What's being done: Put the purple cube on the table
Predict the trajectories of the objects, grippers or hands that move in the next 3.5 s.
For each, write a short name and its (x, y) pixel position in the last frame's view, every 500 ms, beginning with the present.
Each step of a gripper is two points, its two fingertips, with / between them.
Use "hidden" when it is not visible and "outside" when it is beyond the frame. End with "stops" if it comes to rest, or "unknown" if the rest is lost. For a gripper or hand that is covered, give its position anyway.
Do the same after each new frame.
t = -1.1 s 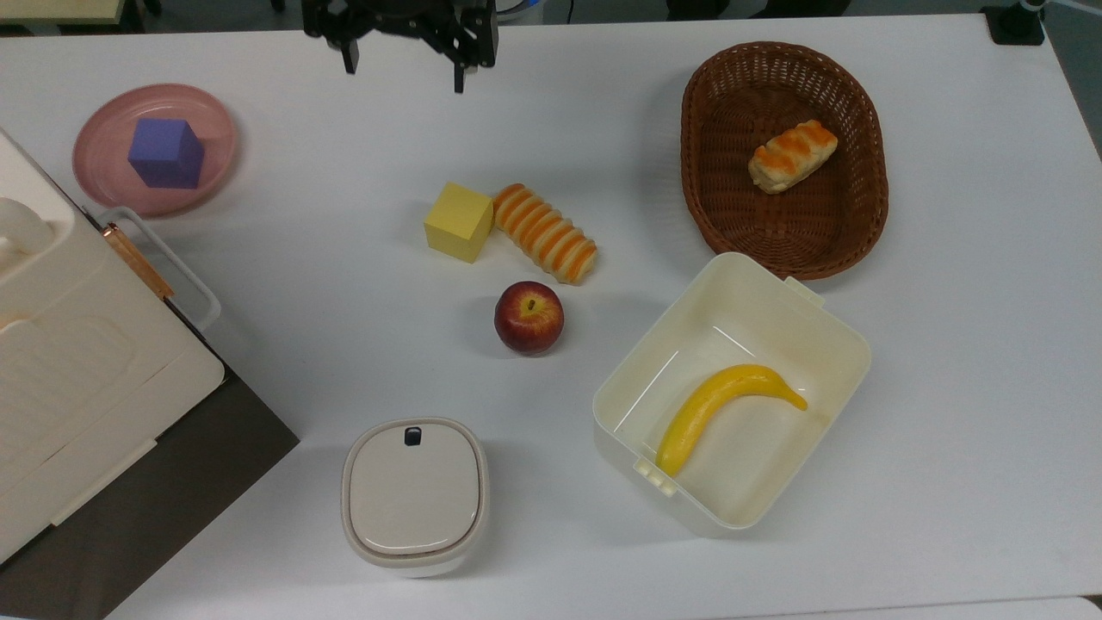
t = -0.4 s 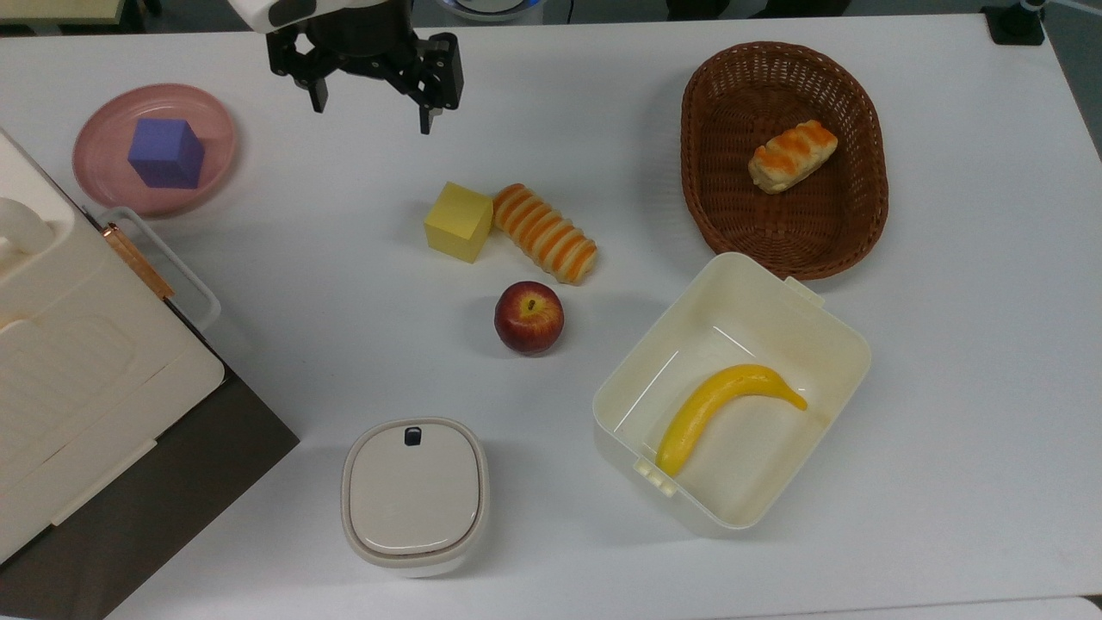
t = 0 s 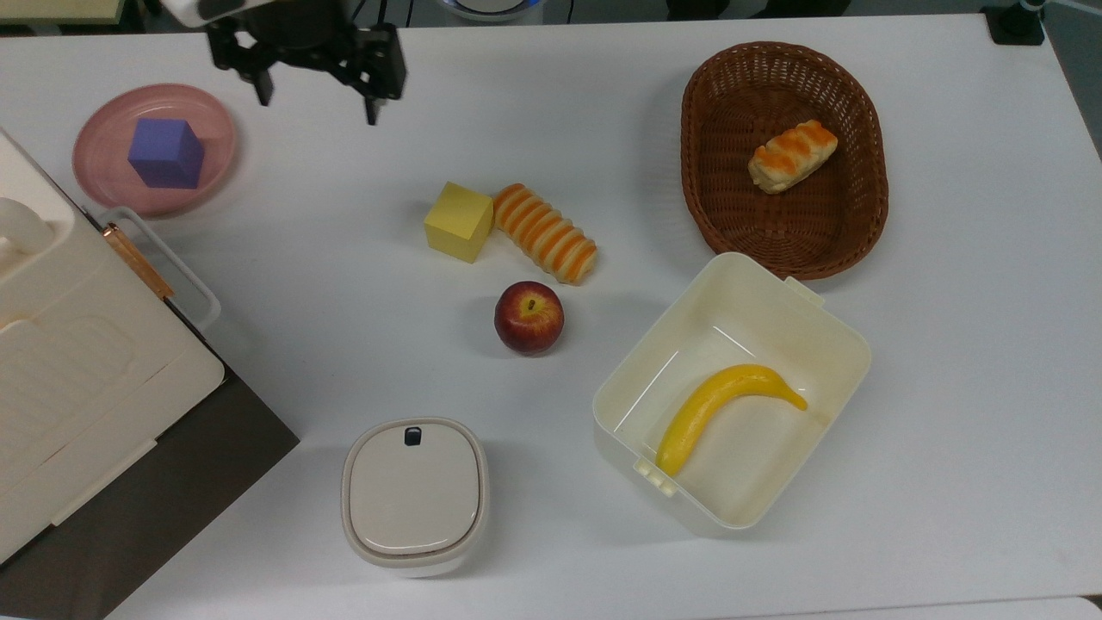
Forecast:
purple cube: (165, 153) (165, 153) (165, 153) (165, 153) (165, 153) (155, 157) (265, 201) (381, 260)
gripper: (270, 97)/(369, 114) (137, 74)/(229, 97) (125, 106)/(207, 130) (117, 100)/(190, 117) (125, 137)/(194, 148) (135, 155)/(179, 160) (237, 207)/(286, 209) (340, 243)/(416, 247)

